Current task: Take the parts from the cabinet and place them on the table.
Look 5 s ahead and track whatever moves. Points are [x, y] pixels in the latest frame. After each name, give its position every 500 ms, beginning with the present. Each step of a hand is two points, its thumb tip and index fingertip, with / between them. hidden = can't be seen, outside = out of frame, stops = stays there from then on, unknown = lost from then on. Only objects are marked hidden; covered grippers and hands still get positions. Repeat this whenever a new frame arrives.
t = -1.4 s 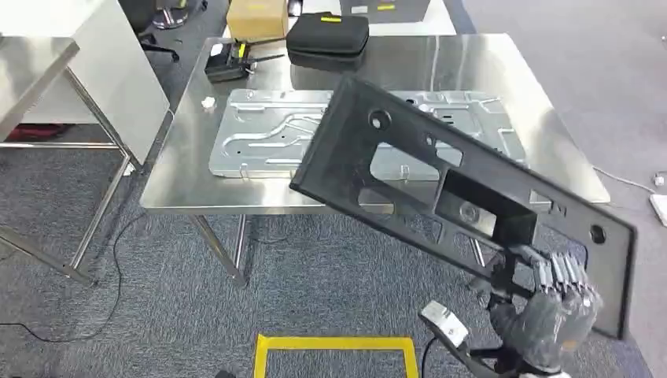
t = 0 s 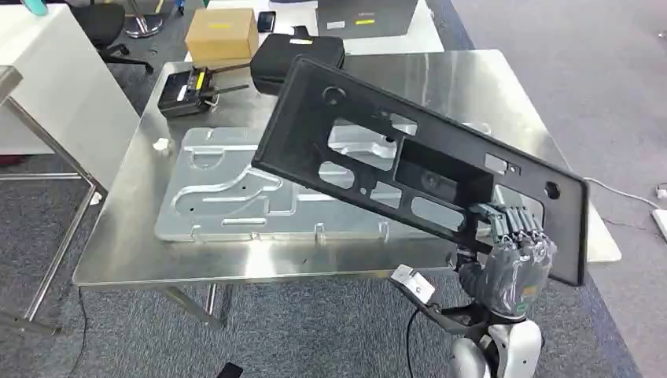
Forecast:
black plastic panel with cutouts: [425, 171] [400, 167] [375, 162] [352, 163] [343, 182] [337, 197] [338, 196] [336, 197] [342, 198] [337, 197] [340, 187]
right robot hand: [466, 232]/[474, 207] [439, 221]/[444, 196] [412, 209]/[413, 184] [387, 202]/[385, 177] [370, 207]/[367, 186] [355, 212]/[352, 189] [348, 213]/[347, 169] [367, 239]/[375, 180] [406, 287]/[441, 208] [443, 317]/[507, 228] [475, 317]/[542, 240]

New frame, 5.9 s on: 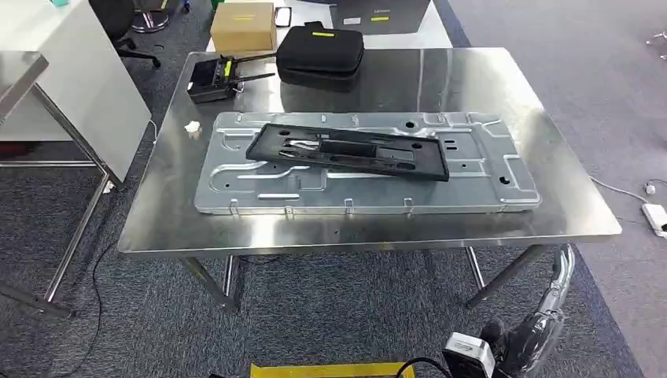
black plastic panel with cutouts: [349, 151] [351, 129] [352, 108] [342, 89] [354, 71] [345, 51] [351, 41] [353, 31] [350, 21] [345, 9] [332, 3]
right robot hand: [493, 324]/[563, 250] [497, 321]/[564, 251] [500, 318]/[565, 253] [504, 316]/[568, 255] [504, 318]/[569, 257] [501, 315]/[567, 254] [502, 319]/[570, 259] [519, 321]/[583, 270] [539, 321]/[599, 284] outside outside
human hand on the left: outside outside outside outside outside outside [14, 173]/[18, 167] [23, 161]/[27, 154] [36, 143]/[40, 137] [45, 129]/[49, 124] [28, 129]/[33, 123]

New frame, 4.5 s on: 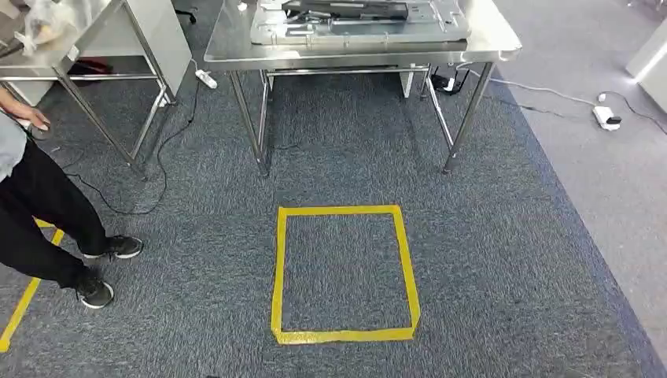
black plastic panel with cutouts: [345, 8] [331, 3] [293, 2] [257, 5] [228, 8] [207, 8] [163, 17] [109, 32] [55, 47] [13, 57] hidden
human hand on the left: [46, 128]/[50, 123] [27, 129]/[31, 123] outside outside outside outside outside outside outside outside outside

